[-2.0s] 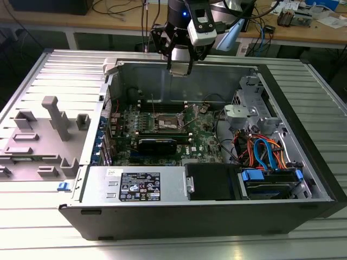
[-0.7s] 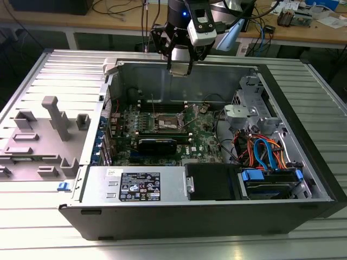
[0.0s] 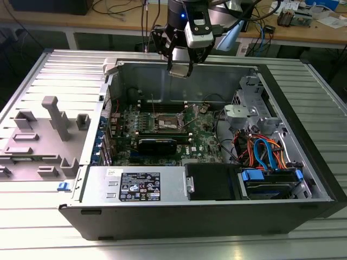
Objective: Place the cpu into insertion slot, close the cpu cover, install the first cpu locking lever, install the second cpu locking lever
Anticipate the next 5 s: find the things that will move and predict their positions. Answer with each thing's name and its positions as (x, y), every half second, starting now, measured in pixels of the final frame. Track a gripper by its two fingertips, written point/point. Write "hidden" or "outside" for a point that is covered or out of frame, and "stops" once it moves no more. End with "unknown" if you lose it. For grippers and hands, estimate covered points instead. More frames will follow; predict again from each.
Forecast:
silver CPU chip: (179, 71) (179, 73) (179, 75) (179, 75) (179, 75) (179, 75) (179, 75) (179, 77) stops
gripper: (188, 73)/(171, 70) (188, 76)/(171, 72) (189, 78)/(172, 73) (189, 78)/(172, 73) (189, 78)/(172, 73) (189, 78)/(172, 73) (189, 78)/(172, 73) (189, 80)/(172, 75) stops

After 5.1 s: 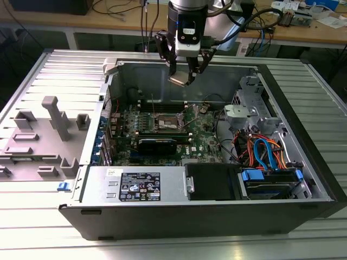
silver CPU chip: (180, 79) (180, 79) (180, 79) (181, 81) (181, 82) (181, 82) (181, 83) (181, 85) stops
gripper: (189, 82)/(174, 76) (189, 82)/(174, 76) (189, 84)/(174, 76) (189, 85)/(175, 77) (189, 86)/(176, 77) (189, 87)/(177, 78) (188, 89)/(177, 79) (188, 91)/(178, 81) stops

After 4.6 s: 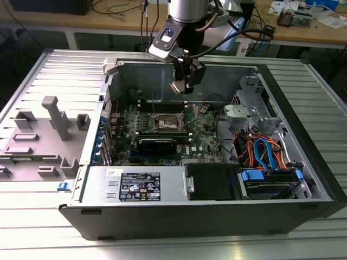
silver CPU chip: (181, 86) (181, 86) (181, 87) (181, 87) (181, 89) (181, 90) (181, 91) stops
gripper: (187, 93)/(179, 82) (187, 93)/(179, 82) (187, 93)/(179, 82) (187, 93)/(180, 83) (186, 95)/(180, 84) (186, 97)/(181, 86) (185, 99)/(181, 87) (184, 100)/(182, 89) stops

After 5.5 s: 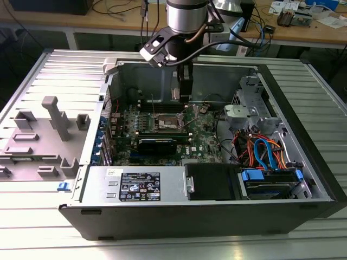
silver CPU chip: (181, 95) (181, 96) (180, 97) (179, 97) (179, 98) (179, 99) (179, 101) (178, 103) (178, 106) stops
gripper: (183, 102)/(182, 91) (183, 103)/(183, 92) (182, 104)/(182, 92) (182, 104)/(181, 93) (181, 105)/(181, 93) (181, 106)/(181, 94) (181, 108)/(181, 97) (180, 111)/(180, 100) (180, 113)/(180, 102) stops

